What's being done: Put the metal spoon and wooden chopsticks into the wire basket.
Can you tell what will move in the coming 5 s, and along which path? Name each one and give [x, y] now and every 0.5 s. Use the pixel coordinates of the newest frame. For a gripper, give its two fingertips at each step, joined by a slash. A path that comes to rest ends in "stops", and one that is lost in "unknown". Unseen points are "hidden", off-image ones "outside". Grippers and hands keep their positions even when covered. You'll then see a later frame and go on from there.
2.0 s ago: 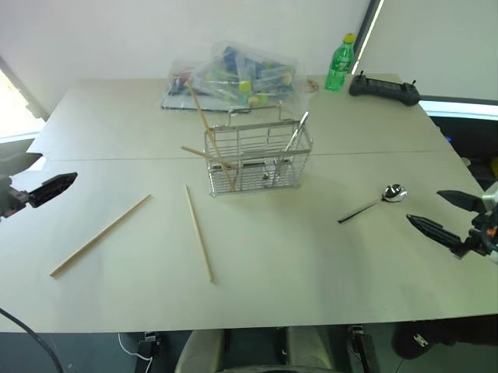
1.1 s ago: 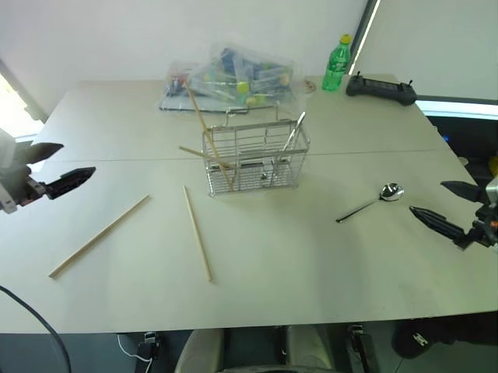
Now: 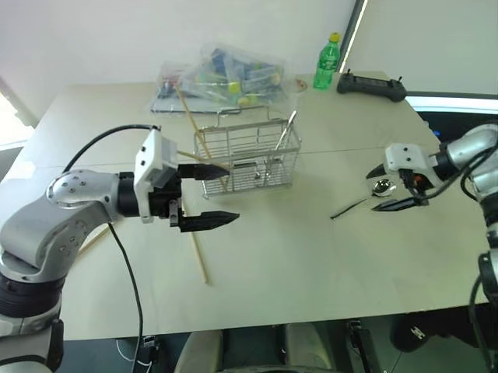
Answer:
metal spoon: [368, 198] [368, 198] [368, 198] [356, 198] [343, 172] [310, 78] [285, 100] [277, 147] [278, 147] [278, 147] [286, 146]
left gripper: [230, 173]/[240, 215] [235, 189]/[241, 235] [235, 188]/[242, 233] [235, 175]/[244, 221] [228, 146]/[240, 189] [219, 120]/[234, 161] [216, 116]/[232, 155] [200, 110]/[217, 149] [164, 100]/[183, 139] [121, 124]/[141, 155] [129, 172]/[145, 195]
right gripper: [366, 177]/[371, 209] [364, 190]/[370, 219] [362, 186]/[364, 211] [358, 195]/[356, 199] [340, 173]/[338, 177] [307, 88]/[304, 93] [289, 90]/[280, 95] [298, 127]/[282, 141] [319, 165]/[310, 195] [329, 190]/[318, 226] [325, 189]/[312, 226]

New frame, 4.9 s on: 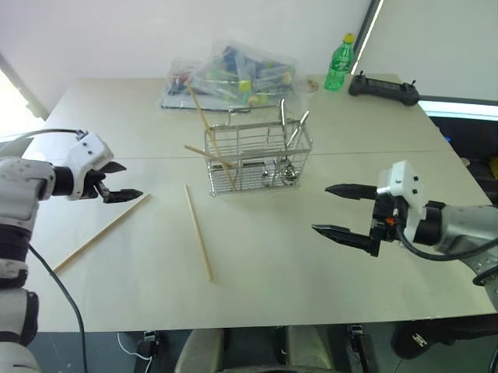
wooden chopstick: [99, 235] [99, 235] [98, 236] [106, 168] [133, 69] [173, 81] [216, 120] [211, 151] [216, 154] stops
left gripper: [127, 169]/[143, 193] [137, 183]/[151, 206] [135, 197]/[142, 209] outside outside outside [205, 5]/[228, 11] outside [132, 145]/[143, 147] [158, 165]/[169, 169] [191, 185]/[205, 191]
right gripper: [324, 189]/[312, 226] [328, 192]/[310, 226] [330, 187]/[310, 220] [330, 184]/[311, 217] [331, 180]/[312, 212] [334, 176]/[314, 208] [337, 173]/[315, 203] [336, 176]/[314, 204] [329, 179]/[307, 205] [326, 180]/[303, 204] [324, 182]/[300, 204]

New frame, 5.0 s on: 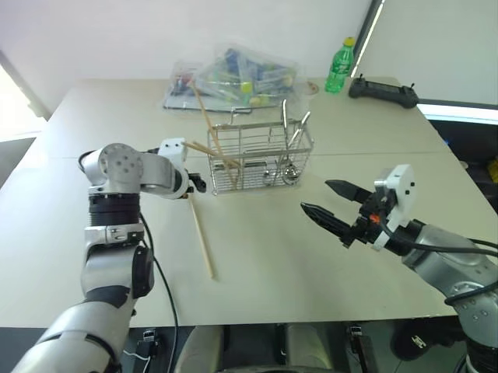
wooden chopstick: [201, 232] [201, 232] [201, 232] [192, 234] [185, 234] [171, 212] [138, 129] [151, 70] [197, 60] [217, 94] [214, 148]
left gripper: [191, 185]/[205, 191] [187, 187]/[199, 194] [187, 188]/[200, 194] [183, 190]/[191, 193] [177, 190]/[181, 191] [160, 170]/[164, 172] [123, 81]/[126, 85] outside [199, 0]/[203, 0] [208, 13]/[218, 19] [204, 27]/[233, 40]
right gripper: [324, 182]/[300, 204] [331, 180]/[305, 200] [332, 180]/[306, 200] [333, 177]/[306, 197] [332, 168]/[305, 189] [331, 162]/[306, 184] [334, 165]/[309, 187] [336, 166]/[311, 188] [340, 163]/[316, 185] [346, 160]/[320, 181] [349, 160]/[322, 180]

